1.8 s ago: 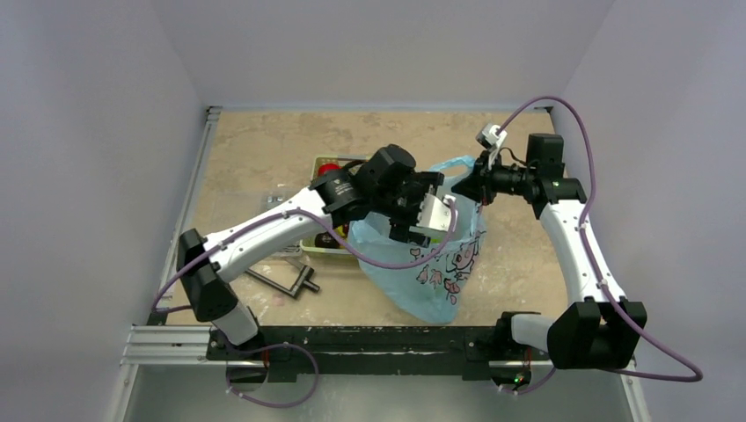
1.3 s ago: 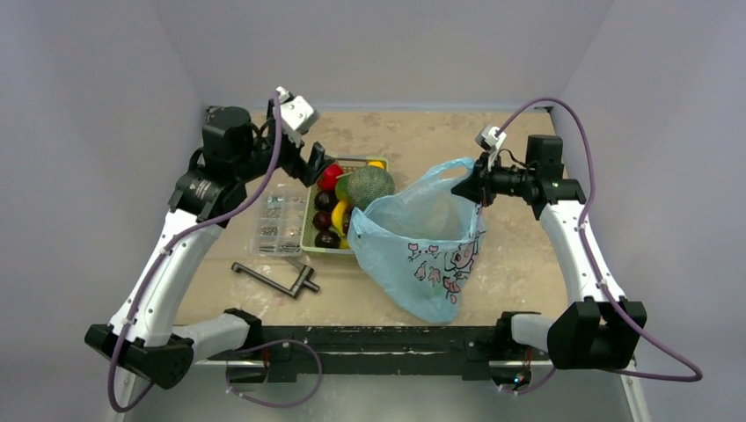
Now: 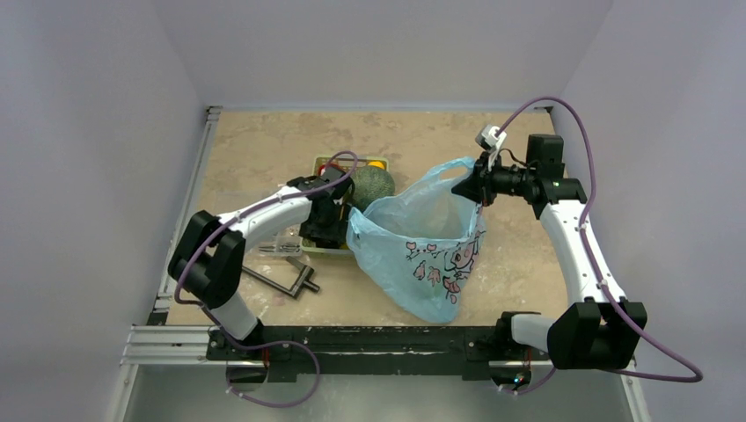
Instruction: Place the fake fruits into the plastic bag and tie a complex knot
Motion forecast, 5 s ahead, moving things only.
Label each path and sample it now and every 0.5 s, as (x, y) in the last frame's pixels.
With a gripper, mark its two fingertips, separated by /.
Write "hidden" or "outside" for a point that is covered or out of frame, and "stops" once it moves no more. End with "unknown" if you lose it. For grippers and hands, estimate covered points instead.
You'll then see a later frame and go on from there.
dark round fake fruit: (328, 239) (335, 217) (354, 164) hidden hidden hidden hidden hidden hidden (406, 272) (403, 269)
robot's left gripper: (315, 239)/(339, 243) (313, 220)/(335, 223) (372, 156)/(389, 177) (421, 210)/(430, 246) (395, 147)/(409, 185) (428, 151)/(436, 178) (441, 168)/(441, 169) (423, 143)/(423, 144) (427, 152)/(427, 153) (430, 151)/(430, 152) (441, 151)/(441, 152)
robot's right gripper: (453, 189)/(453, 188) (452, 190)/(453, 189) (452, 189)/(453, 188) (452, 183)/(452, 182) (450, 181)/(451, 180) (440, 187)/(440, 185) (441, 187)/(441, 186) (441, 222)/(447, 205) (445, 198)/(459, 158) (432, 175)/(434, 169) (419, 173)/(420, 169)

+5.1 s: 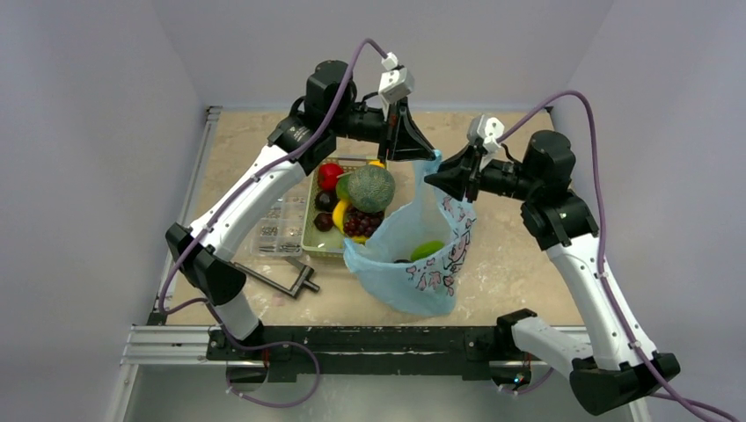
light blue printed plastic bag: (415, 246) (414, 249) (414, 253) (417, 250) (420, 246) (420, 246) (409, 253) (408, 255) (411, 264) (415, 256) (415, 256)
robot's left gripper: (436, 153)/(436, 154) (434, 157)/(433, 159) (446, 152)/(446, 153) (394, 134)/(397, 172) (331, 241)/(352, 254) (346, 237)/(347, 238) (341, 216)/(342, 217) (337, 220)/(337, 222) (337, 249)/(336, 251) (338, 211)/(343, 223) (340, 213)/(341, 215)
robot's right gripper: (426, 176)/(429, 168) (430, 182)/(440, 138) (403, 196)/(405, 174) (413, 186)/(414, 184) (418, 177)/(419, 175) (431, 166)/(432, 165) (442, 201)/(444, 200) (444, 218)/(445, 217) (446, 220)/(447, 219) (445, 194)/(446, 193) (442, 197)/(449, 191)

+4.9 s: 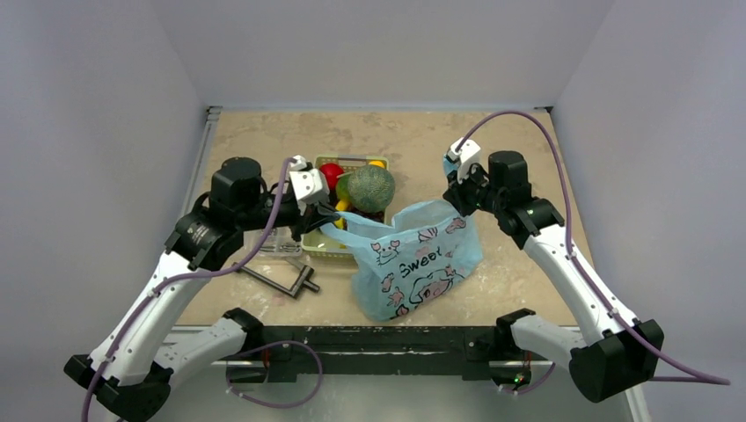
robot's left gripper: (339, 213)/(340, 215) (349, 205)/(349, 207) (356, 194)/(357, 195) (358, 195)/(359, 198) (342, 200)/(338, 244) (370, 231)/(369, 234) (367, 227)/(367, 228) (373, 224)/(373, 226) (374, 212)/(375, 213) (381, 207)/(381, 208) (368, 206)/(378, 227)
robot's right gripper: (445, 194)/(446, 193) (432, 183)/(458, 148) (366, 240)/(370, 196) (367, 232)/(367, 230) (369, 240)/(370, 238) (369, 246)/(369, 242) (394, 236)/(395, 226) (388, 259)/(390, 233) (375, 239)/(391, 203) (368, 251)/(380, 234) (377, 247)/(378, 245)

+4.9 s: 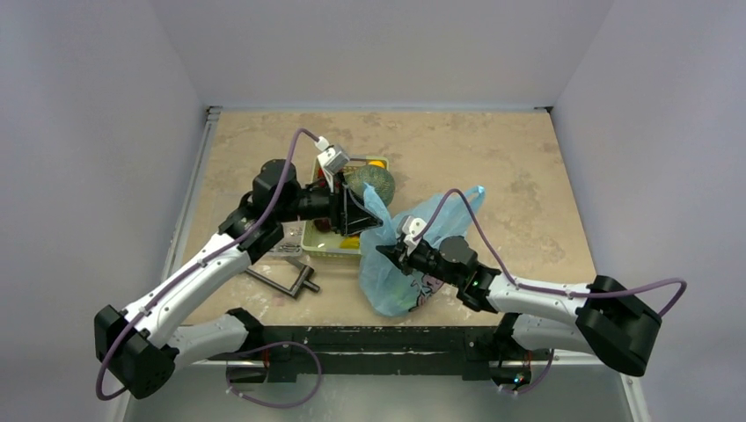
light blue printed plastic bag: (410, 251) (410, 251) (408, 253) (399, 258) (391, 266) (390, 266) (387, 261) stops
robot's left gripper: (377, 210)/(382, 219) (360, 220)/(373, 248) (380, 237)/(381, 238) (354, 235)/(355, 236) (345, 226)/(345, 228) (344, 227)/(344, 228) (335, 228)/(338, 234) (329, 198)/(335, 234) (396, 178)/(400, 203) (407, 189)/(407, 190) (405, 184)/(405, 186)
robot's right gripper: (376, 246)/(377, 245) (374, 250)/(375, 249) (367, 259)/(375, 243) (402, 227)/(425, 184) (429, 245)/(441, 203) (414, 249)/(414, 223) (402, 215)/(403, 213) (400, 218)/(401, 216) (394, 224)/(395, 219) (388, 227)/(402, 201) (372, 220)/(394, 201)

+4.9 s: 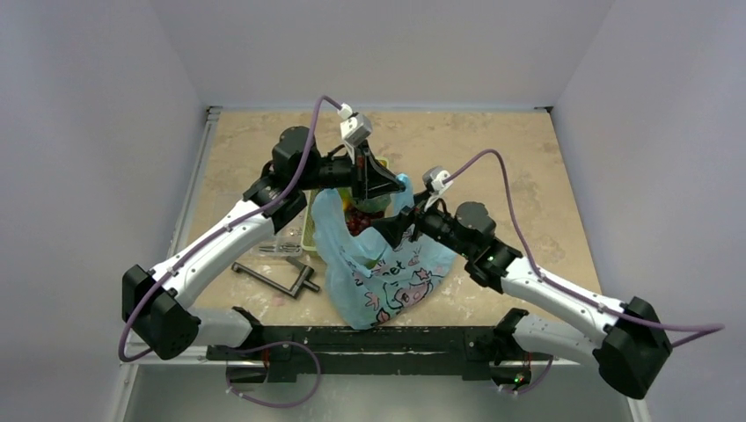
robot's left gripper: (405, 184)/(405, 185) (399, 184)/(399, 185) (377, 190)/(377, 191) (354, 200)/(355, 203) (389, 173)/(386, 202) (409, 207)/(402, 223) (400, 213)/(394, 226) (416, 199)/(409, 214) (393, 211)/(393, 212) (391, 202)/(385, 213) (371, 146)/(393, 176)
robot's right gripper: (373, 220)/(395, 201) (386, 225)/(389, 223) (392, 227)/(393, 226) (394, 233)/(395, 232) (396, 240)/(397, 239) (395, 237)/(397, 235) (396, 235)/(398, 233) (395, 238)/(398, 235) (395, 236)/(401, 231) (401, 234)/(402, 233) (405, 231)/(406, 230)

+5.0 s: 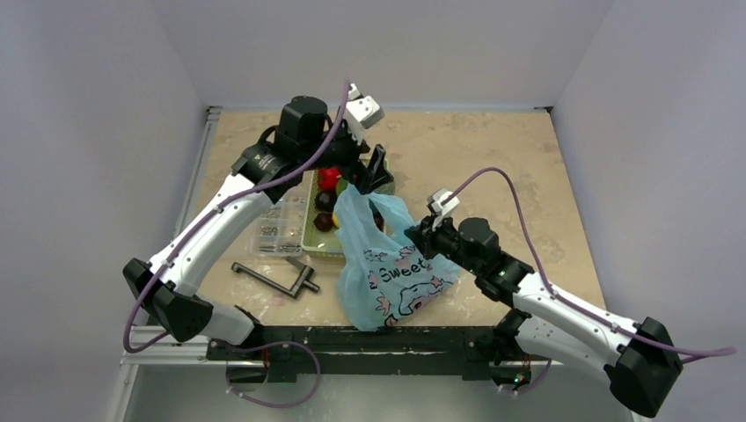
robot's left gripper: (370, 149)/(393, 177) (381, 187)/(397, 191) (378, 197)/(402, 201) (397, 208)/(398, 208) (397, 217)/(397, 219) (398, 223)/(397, 224) (386, 167)/(385, 205) (319, 205)/(324, 241) (358, 220)/(359, 255) (376, 230)/(376, 232) (367, 235)/(366, 237)
robot's right gripper: (405, 231)/(406, 230) (408, 234)/(409, 233) (410, 234)/(411, 233) (397, 249)/(418, 225) (409, 243)/(421, 206) (400, 248)/(402, 218) (402, 239)/(402, 237) (407, 234)/(407, 232) (407, 237)/(407, 235) (406, 235)/(406, 234) (396, 233)/(397, 232)

